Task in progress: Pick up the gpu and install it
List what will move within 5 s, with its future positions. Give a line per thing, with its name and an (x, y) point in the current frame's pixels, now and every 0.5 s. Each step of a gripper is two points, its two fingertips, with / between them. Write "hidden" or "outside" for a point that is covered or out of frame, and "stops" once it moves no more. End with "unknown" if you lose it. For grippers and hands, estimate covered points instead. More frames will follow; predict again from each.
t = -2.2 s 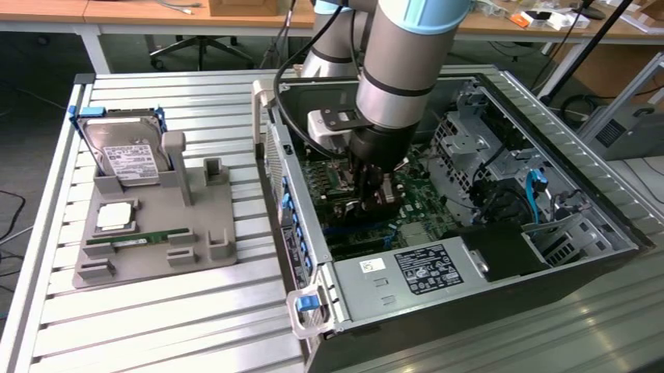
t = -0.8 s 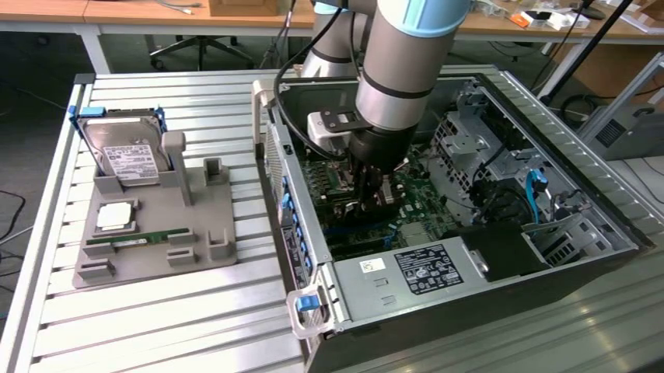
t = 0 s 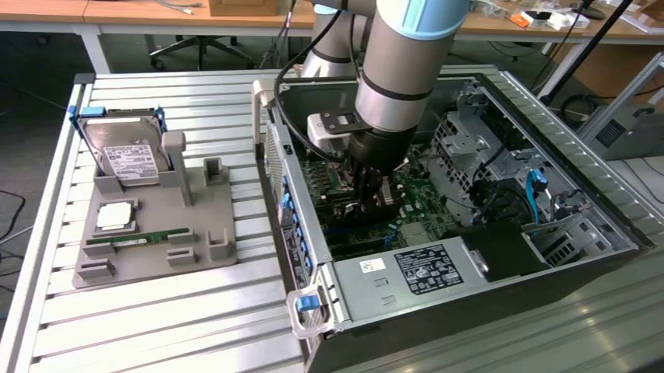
gripper: (355, 203)/(359, 211) (355, 203)/(359, 211) (355, 203)/(359, 211) (355, 202)/(359, 212) (353, 197)/(361, 216) (355, 191)/(363, 211) (357, 180)/(365, 200) (365, 183)/(368, 191) (377, 186)/(377, 186) (390, 184)/(390, 185) (391, 184)/(391, 184)

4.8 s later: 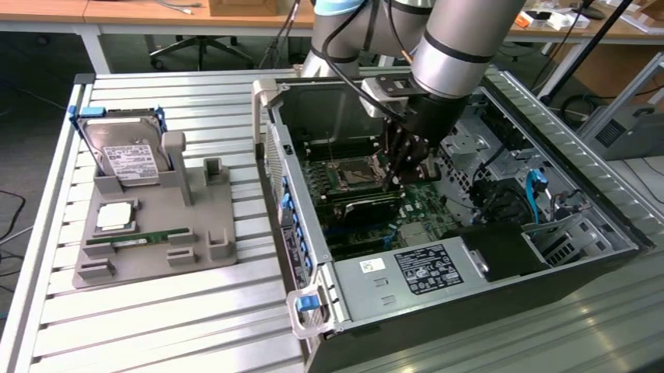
gripper: (391, 184)/(391, 184) (391, 184)/(391, 184) (390, 184)/(391, 184) (372, 186)/(372, 186) (352, 191)/(352, 191) (345, 194)/(345, 194) (342, 195)/(342, 196) (339, 197)/(339, 197) stops

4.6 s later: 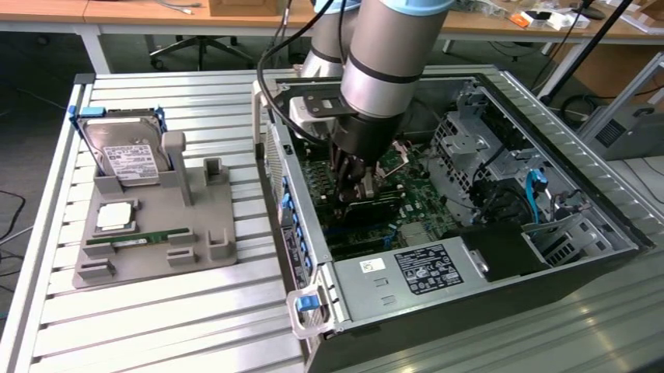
gripper: (339, 201)/(339, 201) (339, 201)/(339, 201) (339, 202)/(339, 202) (339, 203)/(339, 203) (340, 206)/(340, 206) (340, 206)/(340, 207) (340, 207)/(340, 208) (339, 208)/(340, 209) (340, 209)/(340, 209) (342, 202)/(343, 203) (360, 199)/(360, 200)

